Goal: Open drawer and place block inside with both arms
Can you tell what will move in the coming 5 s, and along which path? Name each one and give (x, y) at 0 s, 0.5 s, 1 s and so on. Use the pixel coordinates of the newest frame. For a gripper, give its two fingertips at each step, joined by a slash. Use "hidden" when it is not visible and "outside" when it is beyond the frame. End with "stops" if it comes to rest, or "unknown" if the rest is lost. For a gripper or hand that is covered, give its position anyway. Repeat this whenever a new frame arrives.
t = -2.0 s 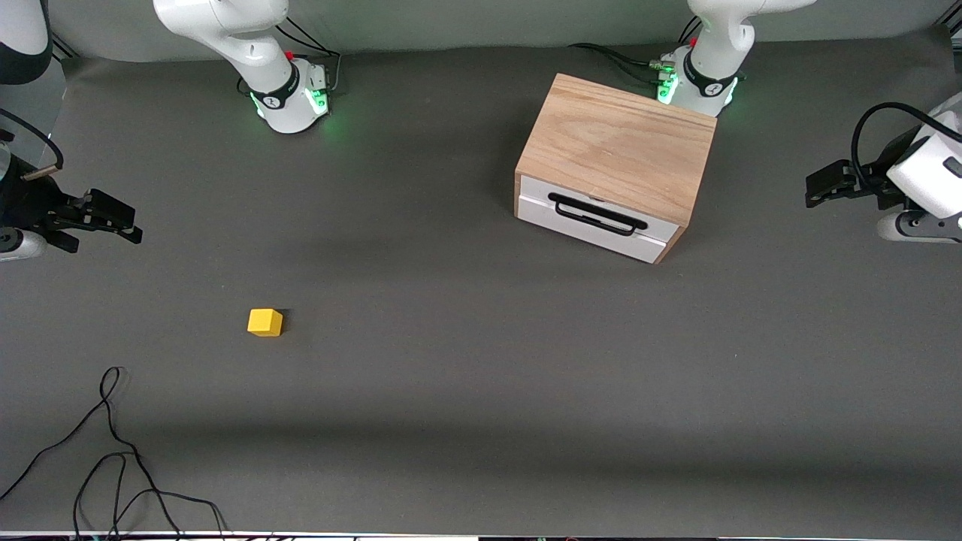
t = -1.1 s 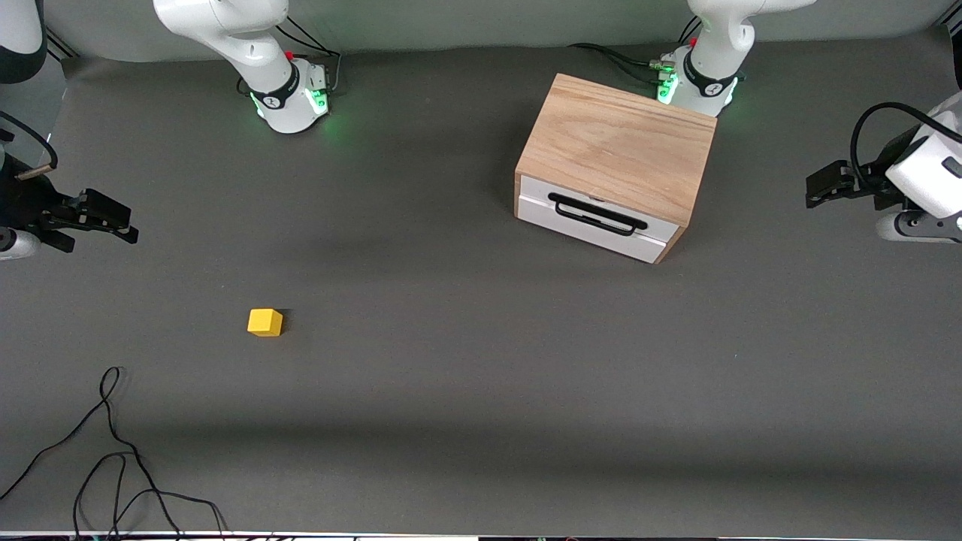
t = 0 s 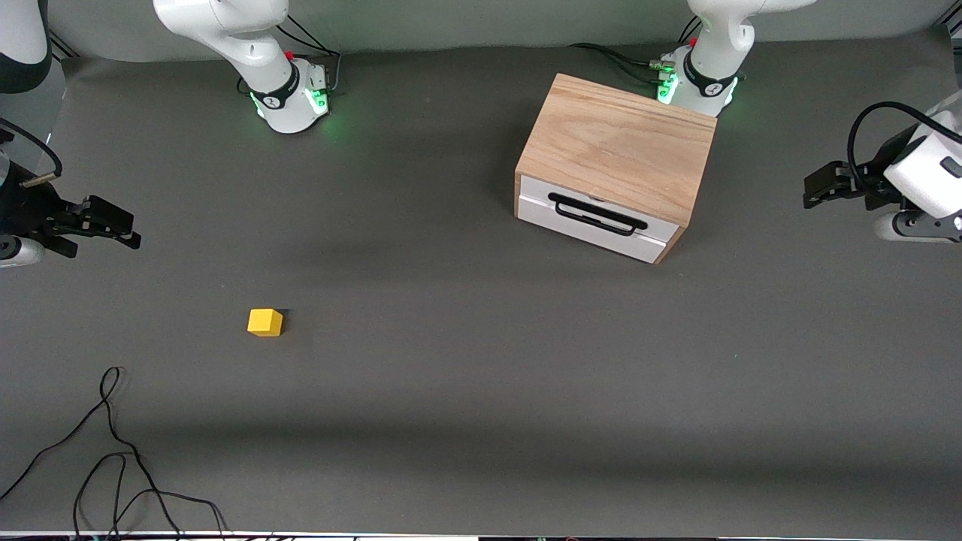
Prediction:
white-fronted drawer with black handle: (604, 194) (604, 194) (604, 194) (604, 194) (604, 194) (604, 194) (604, 194) (604, 195) (603, 197) (598, 208) (593, 220)
robot's left gripper: (809, 202)/(866, 203) (770, 197)/(819, 182) (680, 197)/(717, 164) (619, 233)/(649, 198) (606, 267)/(633, 232) (603, 255)/(627, 223) (590, 258)/(611, 229) (597, 249)/(609, 229) (602, 241)/(605, 236) (597, 254)/(600, 249) (590, 269)/(593, 264)
robot's right gripper: (79, 252)/(137, 244) (76, 253)/(135, 246) (95, 271)/(151, 264) (99, 273)/(155, 266) (101, 274)/(157, 266) (103, 276)/(159, 268) (120, 279)/(176, 269) stops

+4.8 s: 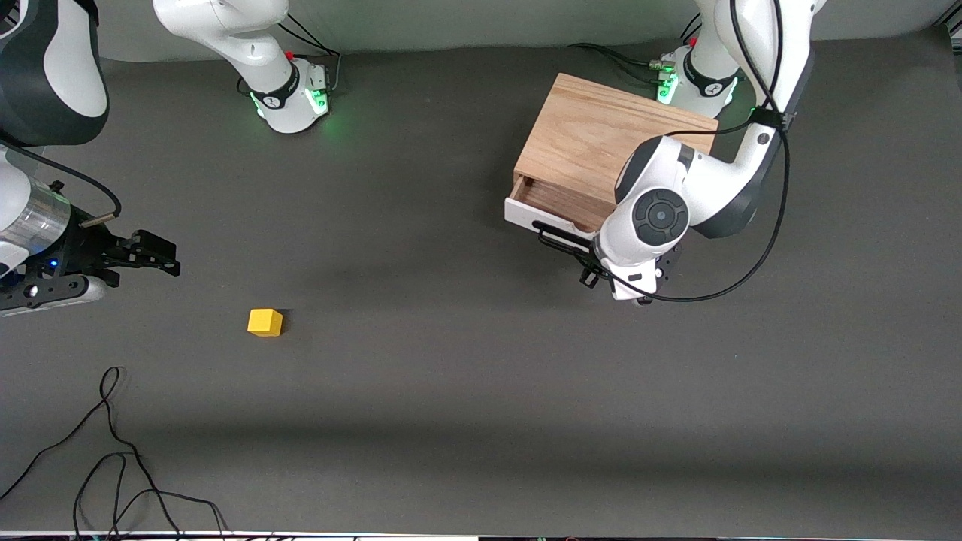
robot's left gripper: (592, 265)/(595, 260) (588, 272)/(591, 267) (585, 280)/(588, 275) (571, 306)/(591, 276) (575, 321)/(601, 285) (621, 278)/(658, 238) (705, 218)/(759, 188) (783, 217)/(848, 210) (796, 228)/(863, 228) (799, 221)/(868, 221) (820, 217)/(891, 219)
robot's right gripper: (120, 281)/(177, 271) (120, 281)/(177, 271) (120, 281)/(176, 271) (133, 293)/(187, 283) (164, 318)/(213, 310) (198, 330)/(243, 324) (224, 329)/(264, 325) (237, 328)/(276, 324) (243, 328)/(280, 325) (247, 328)/(281, 326) (253, 328)/(277, 326)

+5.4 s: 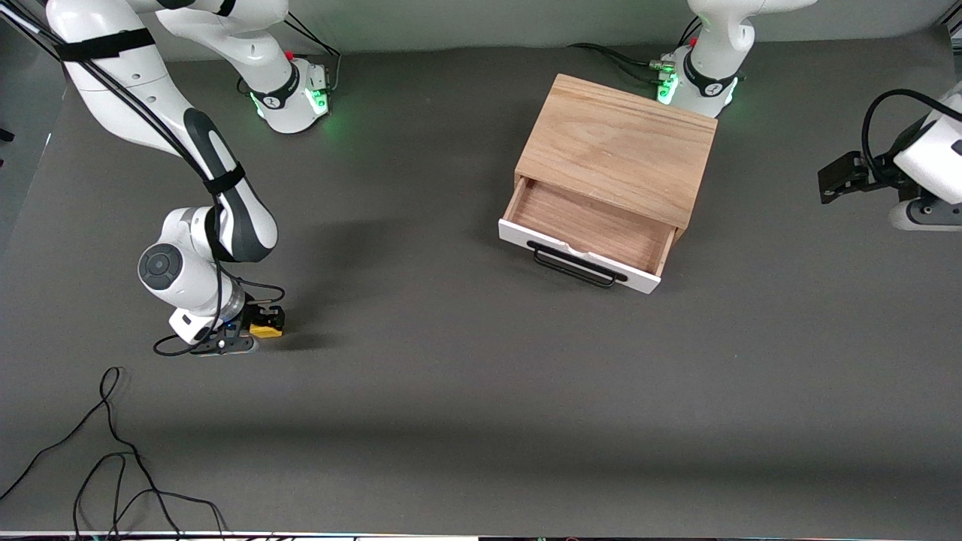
yellow block: (265, 322) (272, 319) (326, 305) (385, 283) (460, 253) (526, 224) (561, 205) (565, 209) (565, 215) (565, 221) (565, 226)
robot's left gripper: (826, 197)/(899, 198) (818, 198)/(888, 199) (826, 193)/(896, 194) (833, 193)/(899, 194) (830, 185)/(897, 186) (836, 169)/(903, 169) (833, 154)/(899, 154) stops
robot's right gripper: (255, 328)/(278, 327) (263, 325)/(288, 324) (312, 309)/(340, 313) (374, 286)/(402, 293) (440, 244)/(470, 249) (520, 231)/(549, 234) (550, 210)/(577, 212) (549, 215)/(575, 218) (546, 219)/(572, 222) (547, 222)/(572, 226) (541, 220)/(582, 227)

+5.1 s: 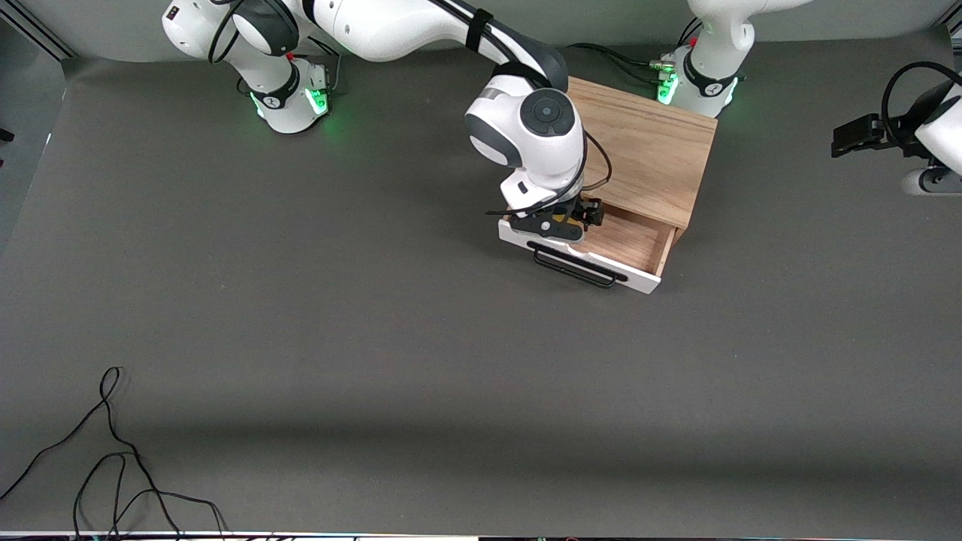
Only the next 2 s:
robot's left gripper: (836, 151)/(903, 150) (860, 150)/(928, 146) (859, 155)/(926, 151) (854, 162)/(920, 159) (853, 177)/(920, 175)
robot's right gripper: (541, 219)/(584, 227) (525, 206)/(574, 215) (379, 237)/(431, 245) (203, 247)/(254, 253) (129, 228)/(186, 226)

